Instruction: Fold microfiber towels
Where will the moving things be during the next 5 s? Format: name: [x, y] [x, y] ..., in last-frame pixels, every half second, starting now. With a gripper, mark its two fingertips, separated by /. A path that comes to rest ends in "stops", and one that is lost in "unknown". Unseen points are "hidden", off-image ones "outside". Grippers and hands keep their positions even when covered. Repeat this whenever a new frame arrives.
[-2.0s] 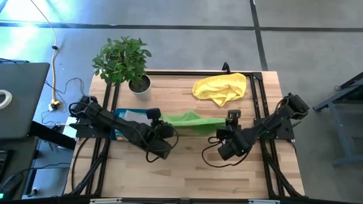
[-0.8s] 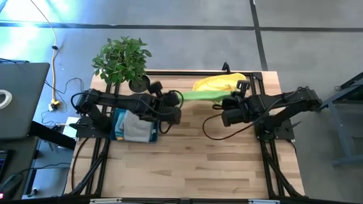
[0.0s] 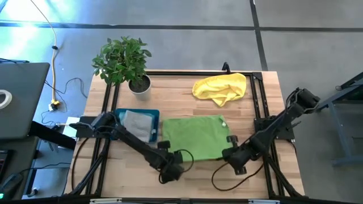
robot's left gripper: [169, 160]/[169, 160] [172, 156]/[172, 156] [172, 137]/[172, 137] [171, 128]/[171, 128] [169, 125]/[170, 127] [167, 129]/[167, 133] [179, 141]/[179, 144] [187, 150]/[187, 154] [176, 155]/[176, 159] [166, 156]/[167, 160] [165, 157]/[166, 160]
robot's right gripper: [227, 158]/[227, 158] [226, 153]/[226, 153] [223, 136]/[223, 136] [221, 129]/[221, 129] [222, 128]/[222, 124] [223, 136]/[225, 131] [228, 137]/[230, 133] [231, 130]/[234, 126] [231, 131]/[236, 127] [228, 133]/[233, 129] [224, 133]/[230, 130]

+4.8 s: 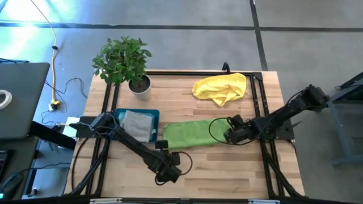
green microfiber towel: [197, 133] [197, 133] [197, 133] [206, 131] [209, 131] [205, 131] [201, 132] [199, 133] stops
robot's left gripper: [165, 157]/[166, 161] [165, 156]/[165, 160] [165, 156]/[165, 160] [165, 156]/[165, 160] [163, 155]/[163, 159] [158, 148]/[158, 152] [150, 149]/[150, 153] [149, 153]/[149, 157] [152, 155]/[152, 159] [160, 147]/[160, 151] [163, 142]/[163, 146]
robot's right gripper: [227, 132]/[233, 129] [224, 133]/[230, 130] [225, 130]/[227, 129] [236, 127]/[236, 127] [242, 126]/[242, 126] [221, 129]/[221, 129] [199, 132]/[199, 132] [189, 135]/[192, 132] [199, 136]/[203, 131] [218, 122]/[221, 117] [224, 121]/[228, 118]

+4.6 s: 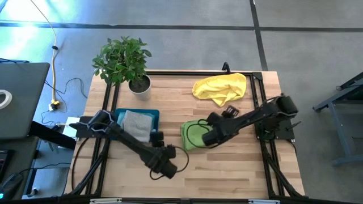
green microfiber towel: [199, 133] [199, 133] [199, 133] [199, 133] [199, 133] [199, 133] [199, 133] [200, 132] [200, 134] [180, 136] [154, 134]
robot's left gripper: [161, 145]/[161, 149] [164, 142]/[165, 146] [186, 147]/[186, 150] [191, 147]/[193, 150] [185, 145]/[188, 148] [179, 135]/[189, 137] [180, 133]/[190, 135] [183, 130]/[188, 132] [187, 133]/[187, 133] [177, 131]/[177, 131] [147, 123]/[148, 124]
robot's right gripper: [220, 120]/[223, 115] [223, 122]/[227, 118] [223, 119]/[226, 115] [223, 125]/[226, 121] stops

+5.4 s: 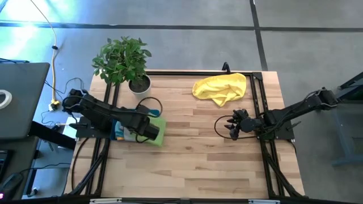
green microfiber towel: [150, 130] [140, 127] [138, 127] [135, 127] stops
robot's left gripper: [138, 121]/[138, 121] [126, 120]/[126, 120] [120, 124]/[123, 124] [138, 120]/[146, 123] [169, 131]/[174, 138] [177, 130]/[182, 138] [178, 120]/[183, 127] [178, 117]/[184, 124] stops
robot's right gripper: [224, 126]/[227, 122] [224, 126]/[227, 122] [224, 126]/[227, 122] [224, 126]/[227, 122] [224, 126]/[227, 122] [223, 121]/[226, 118] [222, 106]/[226, 104] [224, 94]/[228, 92] [221, 90]/[226, 90] [218, 89]/[222, 88] [211, 99]/[216, 98]

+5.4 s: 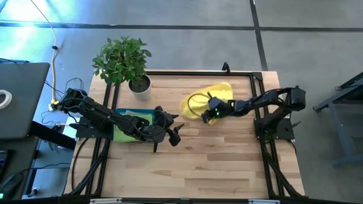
yellow microfiber towel: [208, 103] [202, 125] [202, 126] [202, 126] [202, 126] [202, 126] [203, 129] [205, 133] [204, 133] [202, 133] [201, 133]
robot's left gripper: [179, 116]/[184, 124] [181, 123]/[185, 131] [179, 136]/[181, 144] [178, 142]/[179, 151] [176, 146]/[177, 156] [177, 145]/[178, 155] [182, 146]/[181, 155] [185, 142]/[183, 151] [181, 148]/[179, 156] [179, 152]/[178, 156] [182, 156]/[182, 156]
robot's right gripper: [203, 114]/[207, 112] [203, 139]/[205, 135] [211, 143]/[210, 137] [212, 137]/[212, 131] [212, 135]/[212, 135] [211, 148]/[211, 147] [216, 158]/[216, 158] [217, 159]/[217, 159] [216, 158]/[216, 158] [216, 157]/[216, 157] [218, 160]/[218, 160]

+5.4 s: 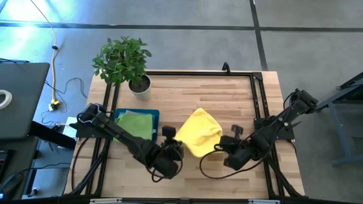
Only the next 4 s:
yellow microfiber towel: [199, 133] [205, 121] [204, 101] [202, 94] [200, 93] [197, 108] [194, 125] [192, 134] [192, 131]
robot's left gripper: [182, 142]/[182, 142] [184, 105]/[184, 105] [180, 71]/[180, 71] [180, 74]/[180, 74] [178, 56]/[178, 56] [180, 103]/[180, 103] [178, 149]/[178, 149] [179, 159]/[179, 159] [174, 133]/[174, 133]
robot's right gripper: [221, 147]/[221, 147] [227, 116]/[227, 116] [229, 79]/[229, 79] [230, 79]/[230, 79] [240, 57]/[240, 57] [232, 99]/[232, 99] [227, 147]/[227, 147] [225, 161]/[225, 161] [216, 128]/[216, 128]

